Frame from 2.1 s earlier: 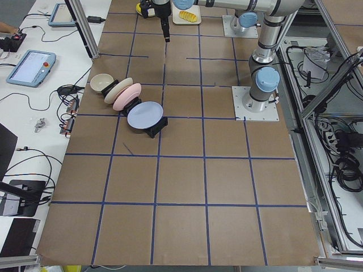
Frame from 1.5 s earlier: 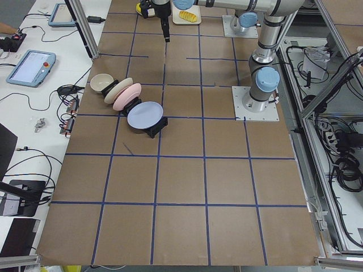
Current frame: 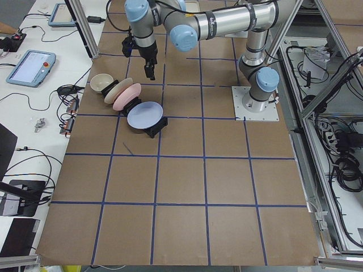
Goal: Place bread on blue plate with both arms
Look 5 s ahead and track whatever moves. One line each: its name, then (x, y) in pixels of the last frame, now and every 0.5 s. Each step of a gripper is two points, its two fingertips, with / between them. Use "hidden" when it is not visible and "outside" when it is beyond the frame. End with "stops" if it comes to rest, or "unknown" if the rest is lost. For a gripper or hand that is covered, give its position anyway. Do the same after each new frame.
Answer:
blue plate: (145, 115) (145, 115) (145, 115) (145, 115) (145, 115) (145, 115) (145, 115) (145, 115) (145, 115) (146, 113) (151, 102)
robot's left gripper: (154, 79)/(156, 64) (139, 116)/(144, 100) (132, 133)/(136, 117) (135, 134)/(138, 119) (139, 129)/(140, 125) (139, 127)/(139, 125) (140, 128)/(140, 127) (141, 131)/(141, 124) (141, 133)/(142, 125) (141, 129)/(141, 128) (144, 126)/(144, 125)
robot's right gripper: (181, 9)/(180, 1) (186, 12)/(187, 5) (187, 12)/(189, 6) (185, 18)/(188, 12) (185, 19)/(186, 15) (185, 16)/(185, 15) outside outside outside outside outside

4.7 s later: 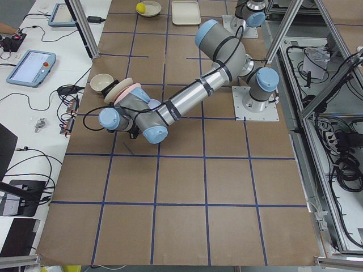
blue plate: (146, 112) (155, 95) (164, 77) (168, 63) (165, 51) (164, 53) (163, 56) stops
yellow ridged bread: hidden hidden hidden hidden hidden hidden hidden hidden (172, 36) (167, 48) (166, 53)
robot's left gripper: (141, 128)/(141, 126) (148, 121)/(148, 120) (165, 95)/(165, 94) (169, 68)/(169, 66) (164, 59)/(164, 58) (160, 61)/(160, 60) (156, 62)/(158, 54) (158, 61)/(161, 49) (165, 52)/(167, 41) (167, 49)/(169, 37) (168, 48)/(169, 36)
robot's right gripper: outside outside outside outside outside outside outside (176, 9)/(176, 8) (168, 39)/(168, 38) (164, 50)/(163, 49) (163, 55)/(162, 54)

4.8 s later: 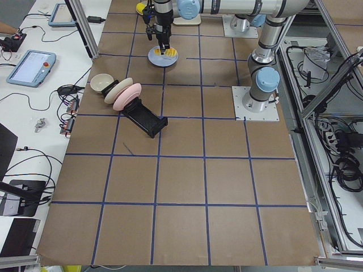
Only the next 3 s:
robot's right gripper: (163, 54)/(162, 53) (164, 57)/(163, 54) (165, 57)/(163, 49) (162, 38)/(160, 28) (164, 11)/(162, 1) outside outside

